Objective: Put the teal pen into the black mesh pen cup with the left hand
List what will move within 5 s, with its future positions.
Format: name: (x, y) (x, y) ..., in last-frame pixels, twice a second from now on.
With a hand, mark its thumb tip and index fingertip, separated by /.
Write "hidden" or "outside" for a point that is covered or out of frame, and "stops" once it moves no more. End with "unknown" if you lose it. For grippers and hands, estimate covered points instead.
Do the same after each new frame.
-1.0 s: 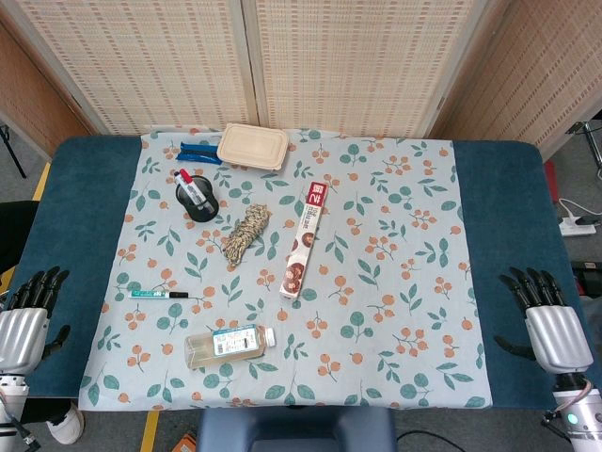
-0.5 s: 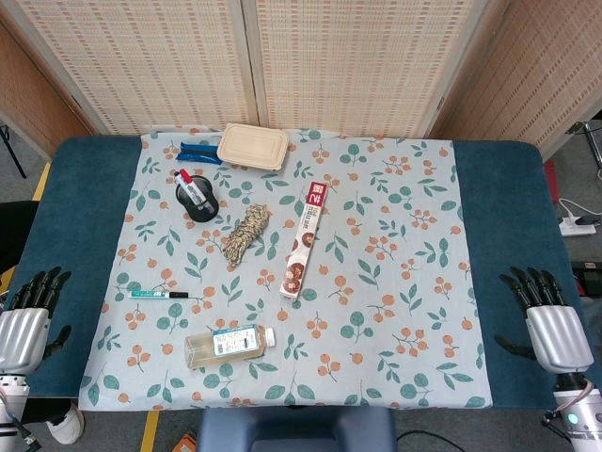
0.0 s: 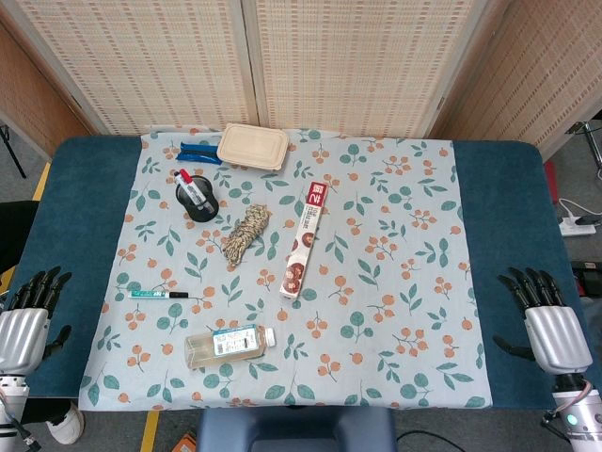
teal pen with black cap: (159, 295) (159, 295) (159, 295) (159, 295) (159, 295) (159, 295) (159, 295) (159, 295) (155, 291) (149, 247) (167, 207)
left robot hand: (69, 327)/(71, 273) (101, 315)/(112, 271) (154, 307)/(168, 274) (151, 299)/(162, 275) (158, 305)/(167, 282) (173, 304)/(182, 285) (178, 302)/(184, 285) (178, 300)/(180, 289) (173, 294)/(177, 284) (165, 247)/(166, 240) (177, 202)/(179, 192)
right robot hand: (493, 337)/(498, 276) (498, 335)/(504, 275) (499, 335)/(505, 274) (497, 335)/(503, 275) (497, 335)/(503, 275) (500, 334)/(506, 274) (500, 333)/(507, 276) (500, 333)/(507, 277) (499, 333)/(504, 279) (501, 331)/(509, 276) (505, 329)/(514, 275)

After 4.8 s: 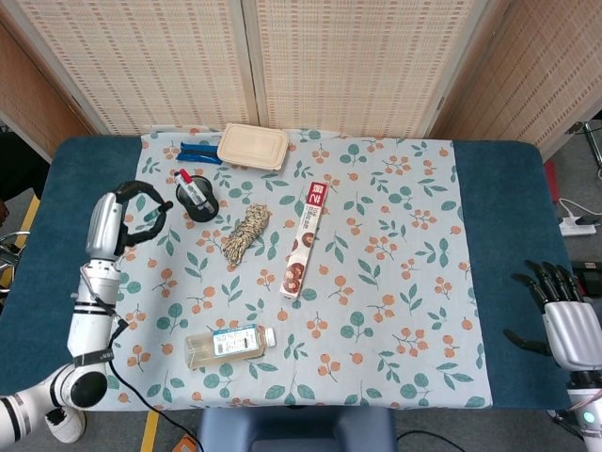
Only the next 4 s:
teal pen with black cap: (151, 217) (191, 193) (205, 187) (202, 185) (198, 190) (204, 194) stops
left robot hand: (164, 211)/(163, 203) (197, 187)/(202, 176) (214, 184)/(221, 170) (206, 182)/(212, 169) (197, 186)/(200, 173) (198, 185)/(195, 130) (169, 177)/(177, 139) (90, 294)/(97, 256) (37, 331)/(39, 286)
right robot hand: (503, 331)/(512, 275) (508, 328)/(517, 274) (503, 329)/(511, 274) (503, 329)/(512, 274) (501, 329)/(510, 275) (500, 329)/(509, 274) (497, 331)/(503, 276) (486, 338)/(490, 282) (486, 339)/(490, 283)

